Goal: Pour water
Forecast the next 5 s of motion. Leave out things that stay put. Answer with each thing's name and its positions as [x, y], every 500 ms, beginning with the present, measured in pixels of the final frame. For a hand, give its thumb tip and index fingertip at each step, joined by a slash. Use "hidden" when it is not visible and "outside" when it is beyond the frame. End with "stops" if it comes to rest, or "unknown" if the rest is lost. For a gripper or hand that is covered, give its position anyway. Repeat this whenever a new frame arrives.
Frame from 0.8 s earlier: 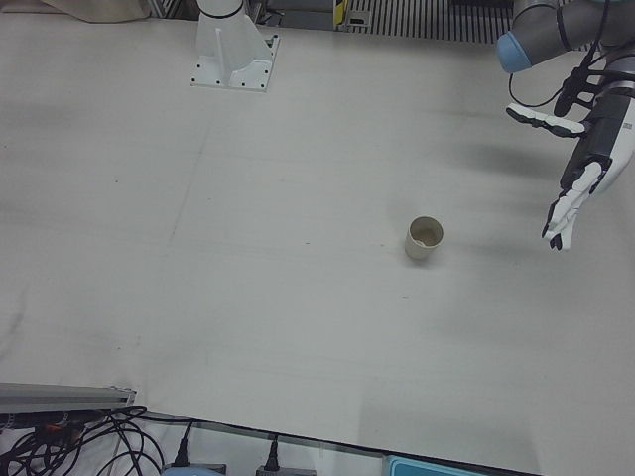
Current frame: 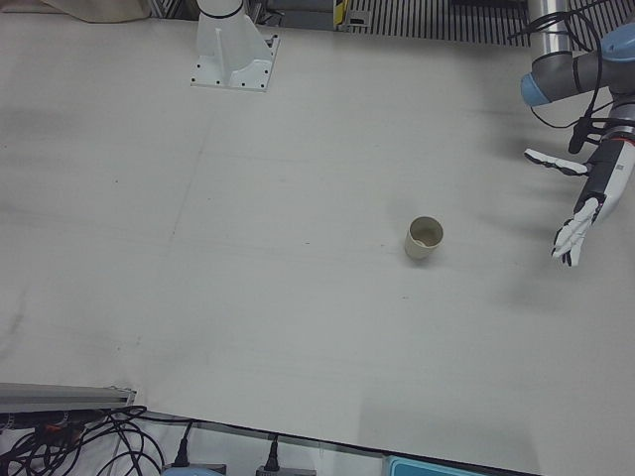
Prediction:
beige cup: [424, 238] [424, 238] [424, 238] [424, 238] [424, 238] [424, 239] [423, 241] [421, 242] [401, 231] [388, 223] [385, 218]
white five-fingered robot hand: [526, 153]/[554, 254] [495, 171]/[511, 259] [468, 184]/[475, 265] [447, 192]/[449, 271] [427, 199]/[422, 276] [413, 206]/[407, 275] [413, 213]/[410, 262] [410, 219]/[411, 250] [387, 211]/[391, 241] [372, 204]/[378, 234] [368, 199]/[374, 229]

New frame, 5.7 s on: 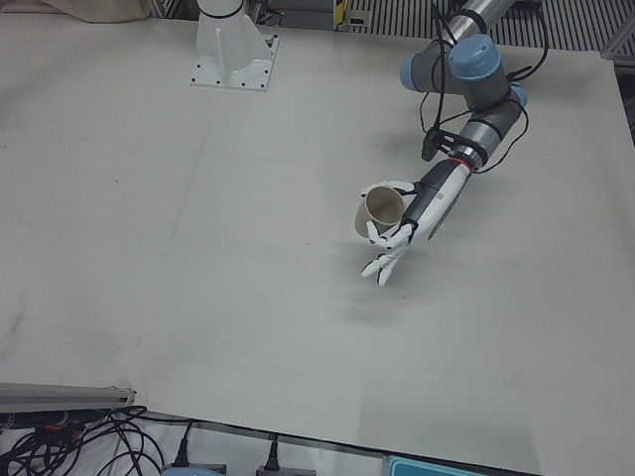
beige cup: [380, 212] [378, 214] [360, 215] [260, 211] [197, 199] [134, 188] [142, 183] [157, 178] [212, 187] [333, 215] [376, 225]
white five-fingered robot hand: [362, 193]/[369, 223] [361, 194]/[368, 224] [343, 195]/[347, 225] [249, 191]/[239, 223] [191, 181]/[173, 211] [132, 171]/[108, 200] [141, 166]/[115, 195] [154, 160]/[129, 190] [206, 167]/[186, 198] [317, 193]/[315, 227] [358, 204]/[360, 235]

